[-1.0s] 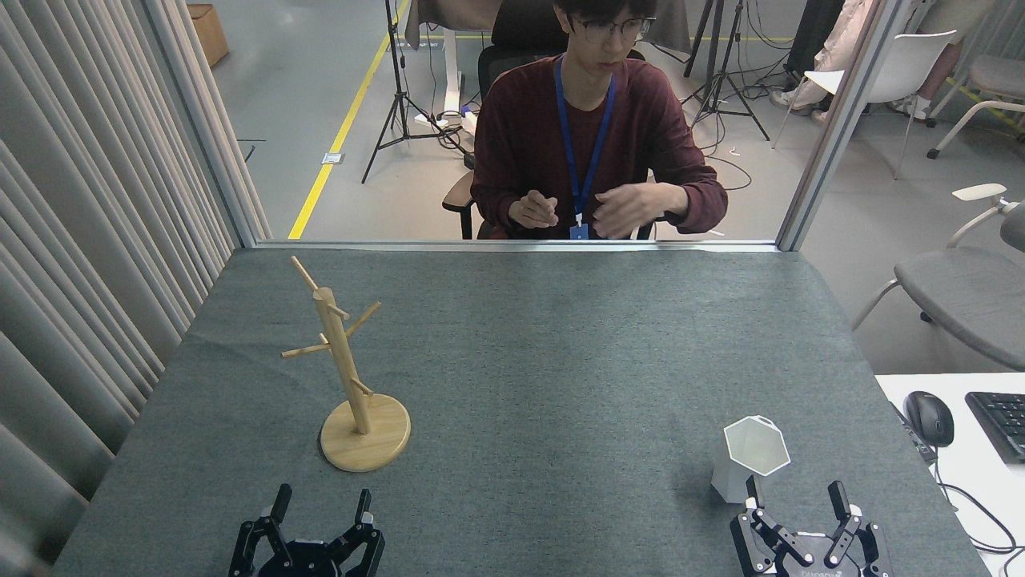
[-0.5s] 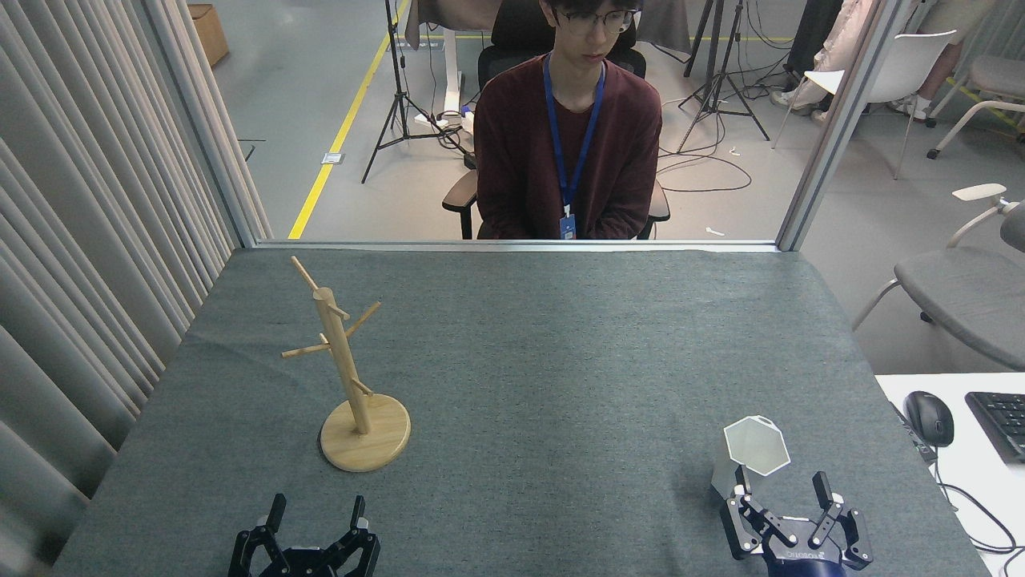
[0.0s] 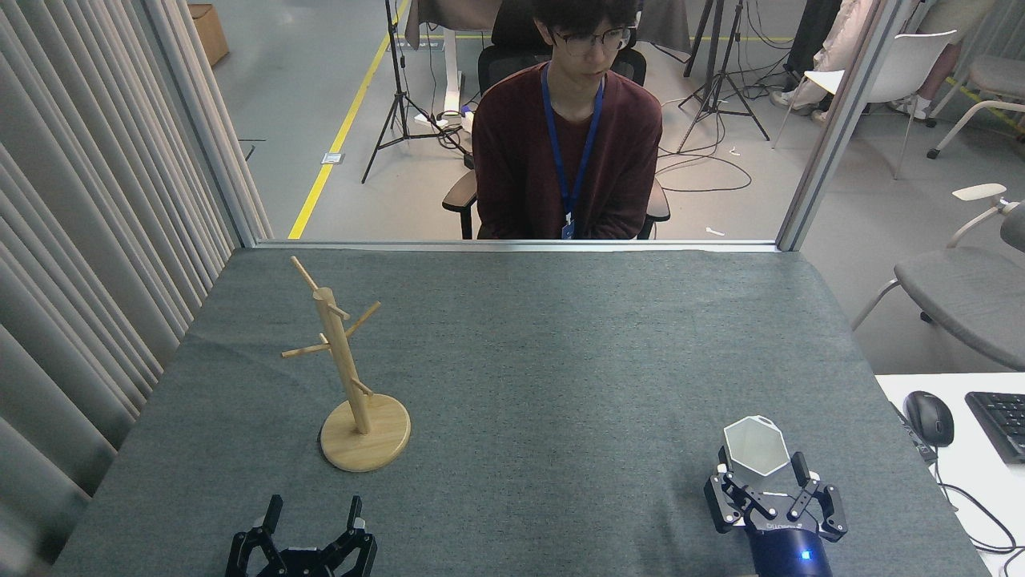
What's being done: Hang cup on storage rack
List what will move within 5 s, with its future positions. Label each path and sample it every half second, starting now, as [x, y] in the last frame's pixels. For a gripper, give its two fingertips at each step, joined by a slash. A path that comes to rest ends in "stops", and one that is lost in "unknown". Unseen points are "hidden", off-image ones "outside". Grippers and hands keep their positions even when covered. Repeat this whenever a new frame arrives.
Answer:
white hexagonal cup: [749, 458] [748, 457] [752, 427] [618, 399] [533, 415] [510, 447] [500, 462] [500, 462] [501, 461] [472, 455] [384, 438]
robot's left gripper: [282, 495]/[355, 494] [278, 494]/[351, 494] [299, 486]/[371, 488] [410, 448]/[475, 471] [481, 458]/[544, 494] [481, 453]/[545, 489] [478, 449]/[541, 485] [492, 449]/[532, 471] [491, 448]/[531, 471] [479, 449]/[521, 470] [347, 425]/[392, 431]
robot's right gripper: [791, 452]/[724, 449] [772, 446]/[716, 443] [767, 424]/[729, 422] [619, 375]/[578, 386] [544, 402]/[501, 419] [527, 435]/[485, 454] [514, 449]/[472, 470] [531, 451]/[462, 485] [529, 438]/[453, 476] [688, 410]/[615, 404] [742, 485]/[670, 484]

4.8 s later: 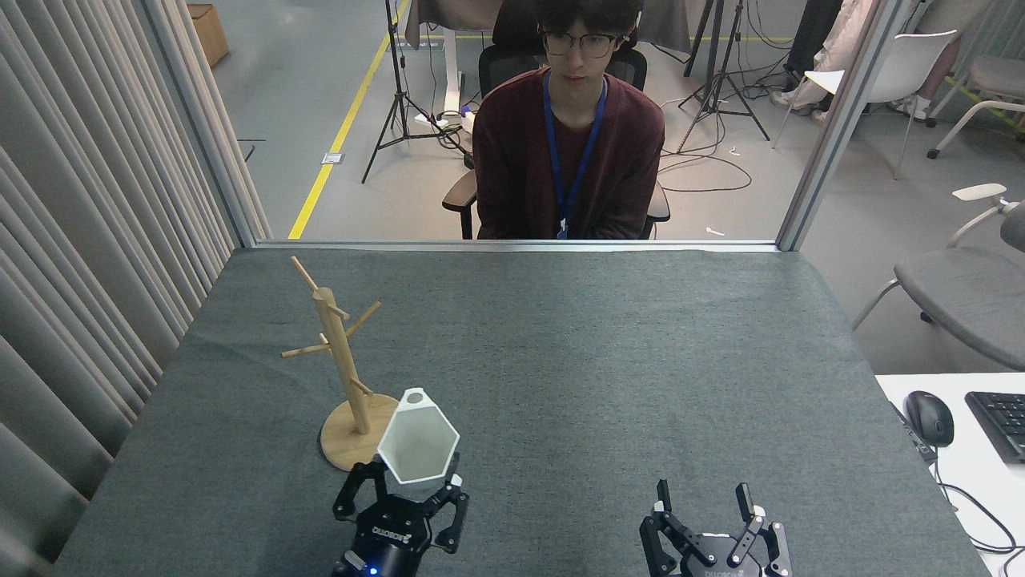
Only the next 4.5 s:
white hexagonal cup: [418, 441] [331, 433] [272, 415] [276, 394] [297, 389] [313, 385] [313, 382] [323, 386] stops
robot's left gripper: [409, 435]/[452, 446] [289, 428]/[335, 427] [241, 412]/[289, 408] [245, 390]/[291, 389] [266, 372]/[311, 375] [274, 384]/[342, 393] [293, 406]/[359, 417] [291, 459]/[361, 466] [297, 462]/[368, 466] [289, 470]/[361, 470]
robot's right gripper: [733, 481]/[661, 480] [742, 479]/[670, 480] [742, 479]/[669, 480] [744, 476]/[671, 478] [744, 472]/[672, 474] [744, 473]/[671, 475] [745, 472]/[672, 474] [749, 473]/[676, 475] [763, 485]/[689, 487] [783, 501]/[707, 502]

